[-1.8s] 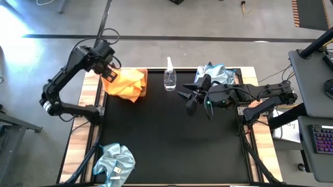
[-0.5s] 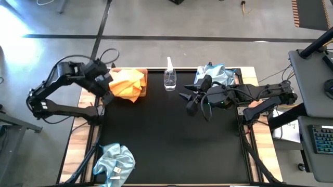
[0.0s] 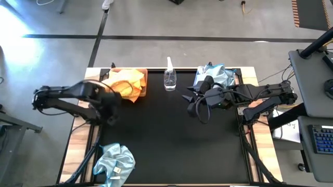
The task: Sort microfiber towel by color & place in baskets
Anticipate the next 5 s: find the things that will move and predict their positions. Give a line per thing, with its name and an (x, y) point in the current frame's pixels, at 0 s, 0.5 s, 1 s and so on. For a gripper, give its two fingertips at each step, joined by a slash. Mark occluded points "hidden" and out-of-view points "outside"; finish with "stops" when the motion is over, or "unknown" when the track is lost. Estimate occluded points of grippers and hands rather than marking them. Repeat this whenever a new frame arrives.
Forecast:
light blue microfiber towel: (115, 164) (115, 164) (115, 164) (115, 164) (115, 164) (115, 164) (117, 166) (134, 168) (150, 155) (156, 137) (160, 118)
robot's left gripper: (109, 120)/(113, 123) (118, 139)/(120, 142) (118, 152)/(120, 155) (120, 158)/(122, 161) (120, 157)/(123, 161) (120, 157)/(122, 160) (123, 159)/(124, 159) (140, 160)/(140, 160) (147, 149)/(147, 149) (156, 129)/(156, 129) (158, 112)/(158, 112)
robot's right gripper: (183, 95)/(187, 89) (184, 96)/(189, 89) (184, 99)/(188, 92) (184, 100)/(188, 93) (184, 102)/(187, 95) (184, 102)/(188, 95) (184, 102)/(188, 95) (184, 102)/(188, 95) (184, 103)/(188, 96) (184, 105)/(187, 98) (179, 108)/(181, 101)

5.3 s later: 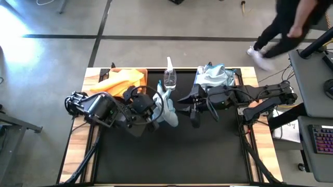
light blue microfiber towel: (163, 106) (167, 101) (170, 99) (171, 100) (172, 101) (172, 101) (171, 102) (169, 105) (169, 106) (182, 95) (199, 81)
robot's left gripper: (158, 102)/(158, 102) (159, 92)/(159, 92) (171, 92)/(171, 92) (173, 98)/(173, 98) (172, 98)/(172, 98) (172, 98)/(172, 98) (172, 98)/(172, 98) (163, 95)/(163, 95) (156, 101)/(158, 105) (148, 108)/(150, 113) (141, 106)/(143, 111)
robot's right gripper: (176, 110)/(178, 102) (175, 105)/(177, 98) (173, 103)/(175, 95) (172, 102)/(174, 94) (172, 102)/(174, 94) (172, 104)/(172, 98) (172, 102)/(172, 102) (173, 102)/(173, 102) (173, 102)/(173, 102) (183, 93)/(183, 92) (210, 71)/(210, 71)

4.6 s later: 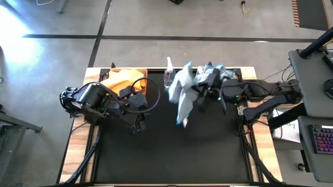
light blue microfiber towel: (185, 92) (203, 79) (221, 65) (234, 56) (225, 63) (217, 70) (213, 73) stops
robot's left gripper: (148, 108)/(150, 114) (140, 104)/(141, 109) (132, 97)/(134, 103) (129, 95)/(130, 101) (124, 92)/(125, 98) (120, 89)/(121, 95) (120, 89)/(120, 95) (119, 88)/(120, 94) (115, 86)/(116, 92) (113, 84)/(113, 90) (116, 86)/(117, 93)
robot's right gripper: (189, 87)/(189, 86) (215, 67)/(215, 67) (228, 54)/(228, 54) (235, 51)/(235, 51) (227, 53)/(228, 53) (221, 59)/(222, 58) (221, 64)/(226, 62) (206, 67)/(209, 66) (186, 78)/(187, 75) (184, 86)/(185, 84) (184, 84)/(186, 83)

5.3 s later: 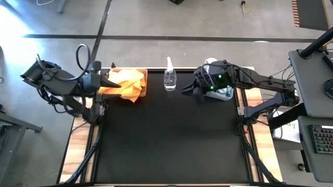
robot's left gripper: (120, 88)/(121, 95) (115, 89)/(115, 96) (110, 89)/(110, 95) (107, 90)/(107, 96) (104, 95)/(102, 101) (105, 103)/(102, 108) (107, 109)/(103, 114) (114, 114)/(111, 119) (120, 118)/(116, 123) (121, 120)/(118, 124) (124, 121)/(121, 126)
robot's right gripper: (182, 92)/(183, 89) (180, 105)/(180, 102) (183, 109)/(183, 106) (192, 108)/(191, 105) (201, 107)/(200, 104) (206, 108)/(205, 105) (206, 109)/(205, 107) (208, 110)/(206, 108) (207, 111)/(206, 109) (207, 111)/(206, 109) (205, 113)/(204, 111)

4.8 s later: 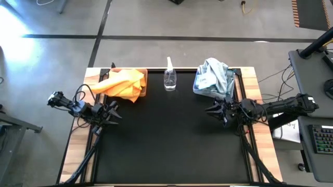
robot's left gripper: (122, 120)/(119, 125) (123, 121)/(120, 126) (122, 121)/(119, 125) (123, 121)/(120, 126) (125, 122)/(122, 127) (127, 124)/(125, 129) stops
robot's right gripper: (206, 112)/(205, 110) (205, 113)/(204, 112) (206, 113)/(205, 111) (214, 109)/(213, 108) (220, 107)/(219, 105) stops

